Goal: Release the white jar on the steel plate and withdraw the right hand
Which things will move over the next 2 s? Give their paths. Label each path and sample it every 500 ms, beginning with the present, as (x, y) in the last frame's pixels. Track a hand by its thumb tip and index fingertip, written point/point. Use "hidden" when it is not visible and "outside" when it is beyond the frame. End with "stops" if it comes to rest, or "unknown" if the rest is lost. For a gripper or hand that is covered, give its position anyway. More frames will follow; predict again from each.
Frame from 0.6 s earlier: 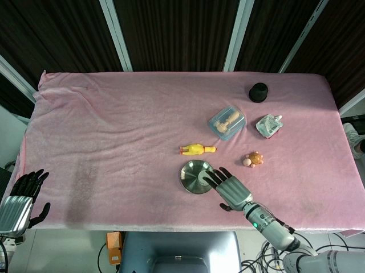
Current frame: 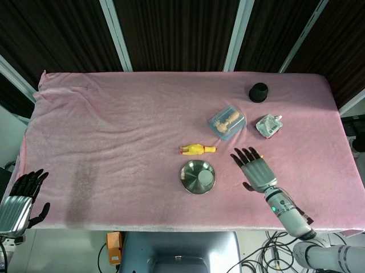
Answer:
right robot hand: (244, 183)/(231, 155) (259, 171)/(252, 146) (258, 167)/(254, 150) (256, 164)/(254, 151) (258, 164)/(250, 143)

